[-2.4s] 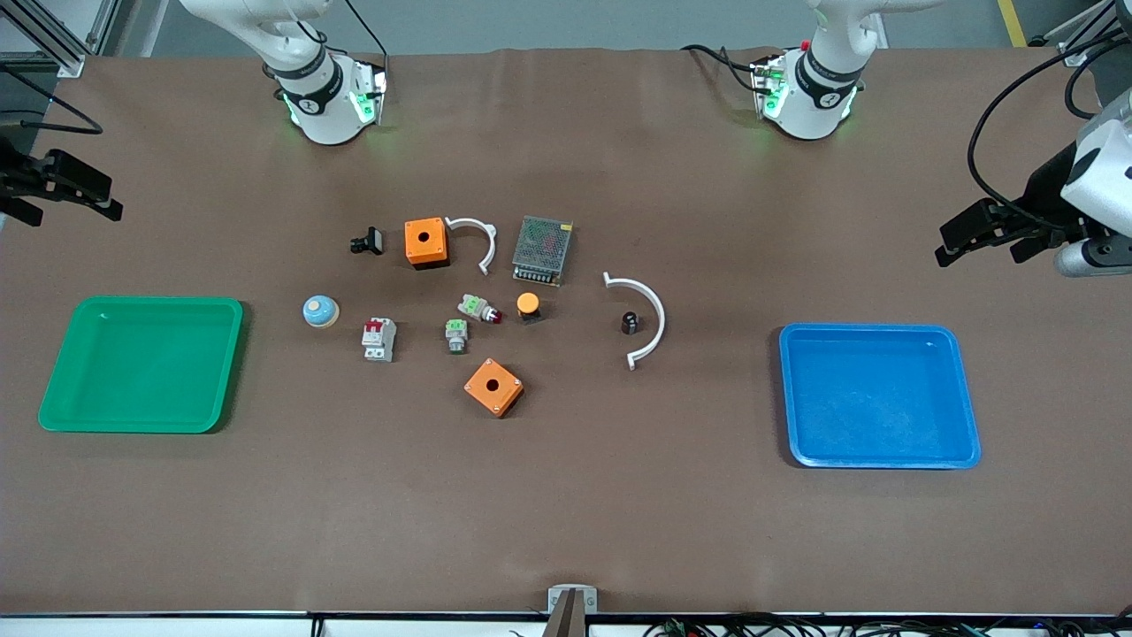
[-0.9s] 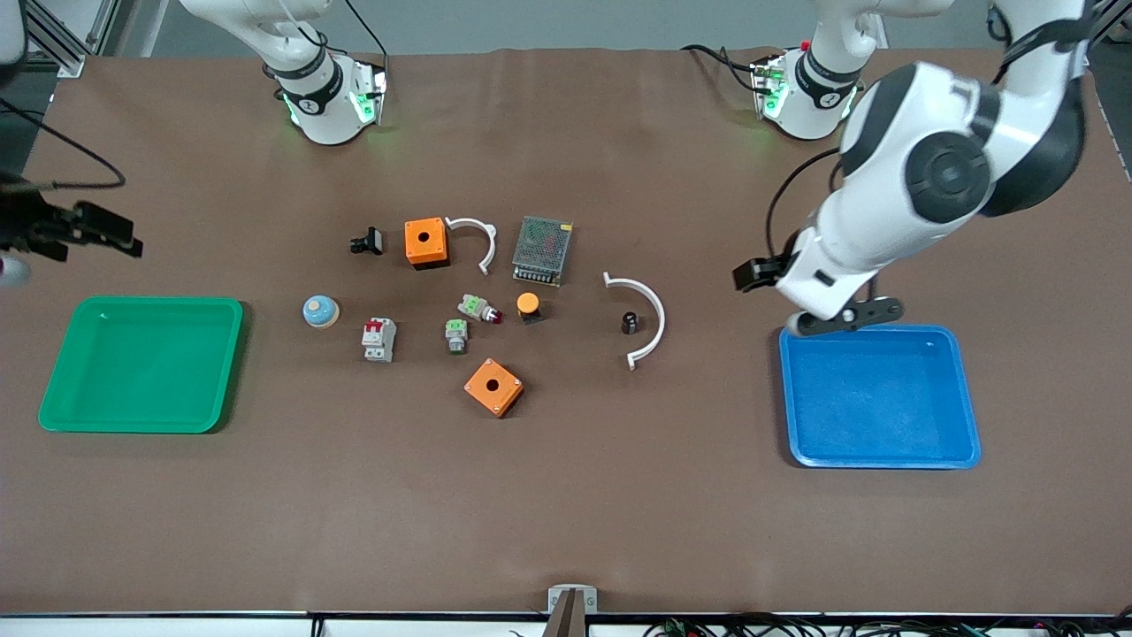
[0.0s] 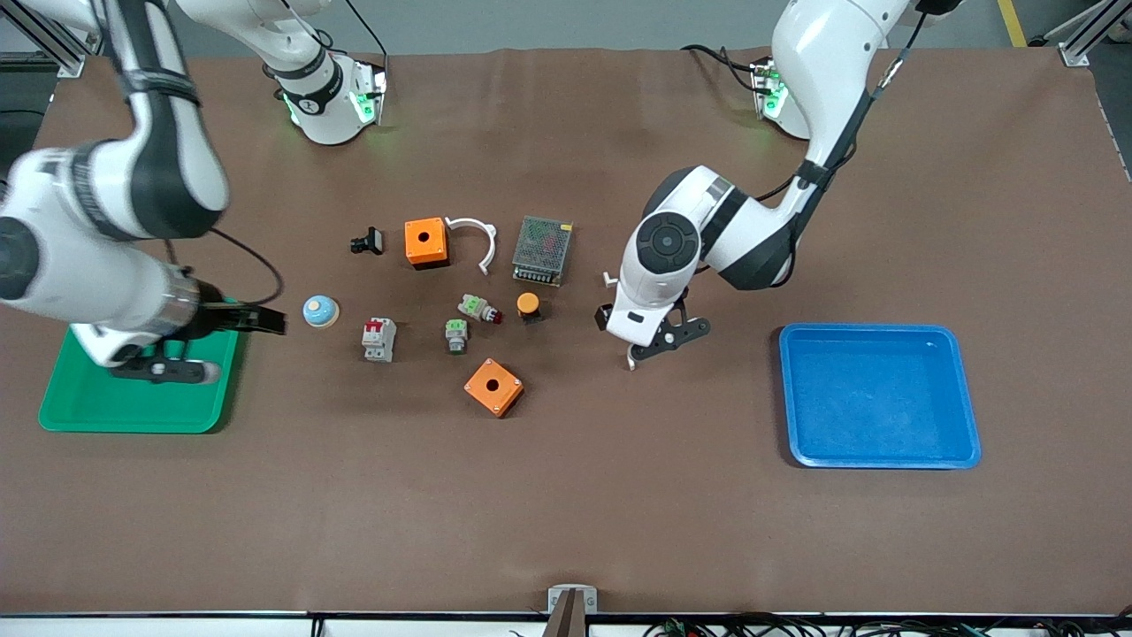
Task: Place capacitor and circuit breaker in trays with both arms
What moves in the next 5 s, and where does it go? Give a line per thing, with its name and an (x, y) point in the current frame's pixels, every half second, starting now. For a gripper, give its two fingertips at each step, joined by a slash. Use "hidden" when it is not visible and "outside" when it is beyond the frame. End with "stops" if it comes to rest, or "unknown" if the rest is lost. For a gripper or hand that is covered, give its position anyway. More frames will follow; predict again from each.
white circuit breaker with red switch: (379, 338) (379, 338) (379, 338) (379, 338) (379, 338) (377, 339) (342, 350) (236, 367) (149, 352) stops
small black capacitor: hidden hidden hidden hidden hidden hidden (733, 349) (835, 369) (875, 379) (866, 397) (869, 401)
robot's left gripper: (614, 323)/(660, 304) (604, 327)/(647, 310) (607, 331)/(647, 316) (616, 330)/(639, 321) (619, 329)/(634, 323) (646, 334)/(662, 327) (738, 361)/(756, 354) (837, 376)/(855, 372) (870, 384)/(888, 381) (860, 401)/(878, 398) (865, 409)/(882, 406)
robot's right gripper: (223, 324)/(278, 328) (330, 332)/(379, 333) (340, 338)/(388, 338) (342, 349)/(388, 348) (346, 344)/(391, 344) (354, 340)/(392, 340) (361, 344)/(380, 344) (216, 368)/(236, 371) (143, 350)/(161, 355) (141, 354)/(158, 357) (138, 360)/(157, 363)

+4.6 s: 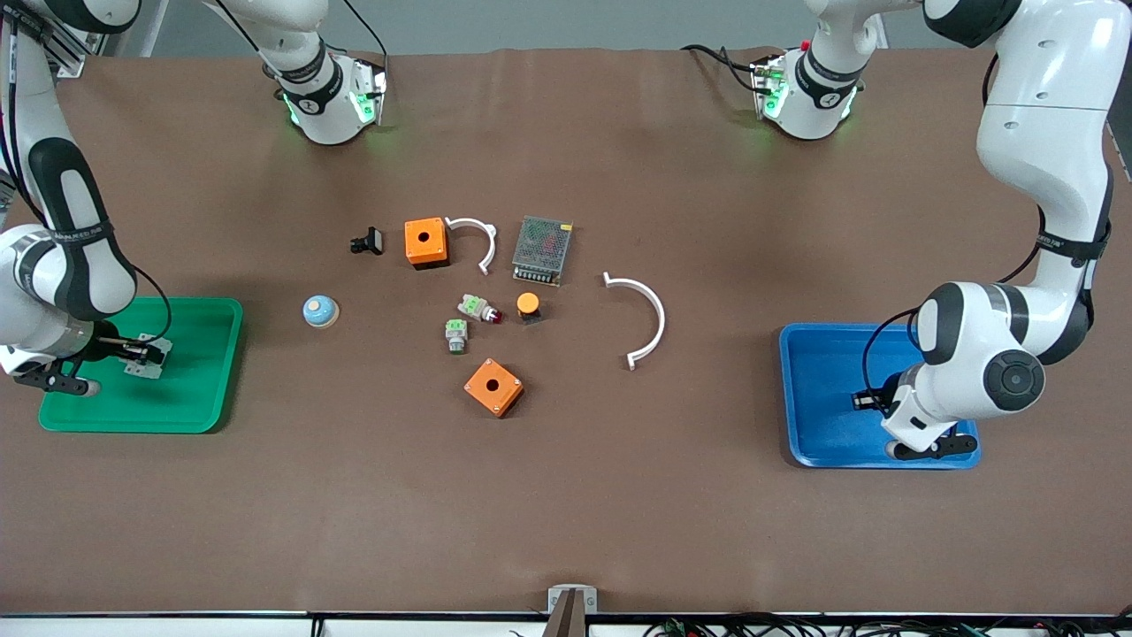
robot's left gripper: (859, 403)/(877, 401) (865, 408)/(883, 406) (862, 409)/(890, 405) (912, 378)/(965, 371) (959, 304)/(1019, 296) (1014, 255)/(1084, 246) (1028, 253)/(1101, 245) (1025, 258)/(1097, 249) (1025, 258)/(1097, 250) (1013, 259)/(1085, 251) (1012, 259)/(1085, 251)
robot's right gripper: (140, 355)/(158, 358) (133, 361)/(157, 364) (110, 371)/(157, 373) (89, 371)/(142, 373) (107, 344)/(166, 344) (83, 301)/(149, 299) (80, 284)/(148, 283) (72, 285)/(141, 285) (69, 277)/(138, 279) (47, 214)/(119, 215) (32, 194)/(106, 194)

